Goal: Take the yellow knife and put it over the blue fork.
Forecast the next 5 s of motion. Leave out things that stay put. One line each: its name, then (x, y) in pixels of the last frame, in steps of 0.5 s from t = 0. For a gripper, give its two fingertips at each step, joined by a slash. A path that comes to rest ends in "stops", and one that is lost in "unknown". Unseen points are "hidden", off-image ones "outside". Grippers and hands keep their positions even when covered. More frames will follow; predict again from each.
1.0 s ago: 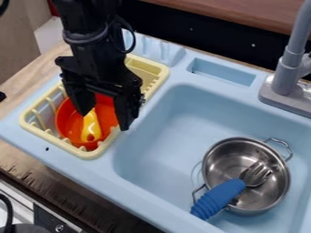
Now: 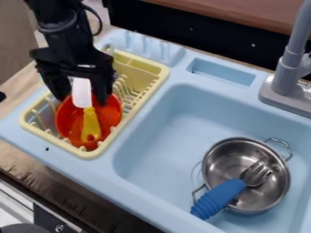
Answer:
yellow-handled toy knife: (86, 106) (86, 106) (86, 106) (86, 105) (85, 102) (83, 91) (85, 72) (110, 71) (163, 101) (210, 131) (225, 143)
black robot gripper: (62, 100)/(103, 104) (58, 118)/(99, 123) (64, 126)/(105, 131) (70, 129)/(101, 134) (73, 127)/(98, 132) (71, 117)/(96, 120) (76, 98)/(102, 97) (109, 101)/(135, 93) (165, 130)/(190, 120) (213, 159)/(238, 147) (225, 172)/(256, 158)

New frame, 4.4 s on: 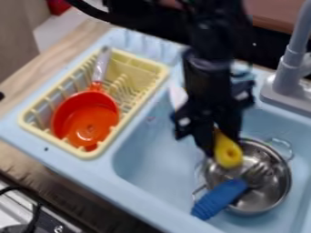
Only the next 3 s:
yellow-handled toy knife: (207, 128) (222, 141) (238, 153) (244, 158) stops
black robot gripper: (210, 156)/(235, 145) (222, 169)/(253, 156) (234, 182)/(271, 166) (224, 176)/(268, 162) (199, 157)/(251, 148) (156, 131)/(208, 135) (140, 86)/(188, 92)

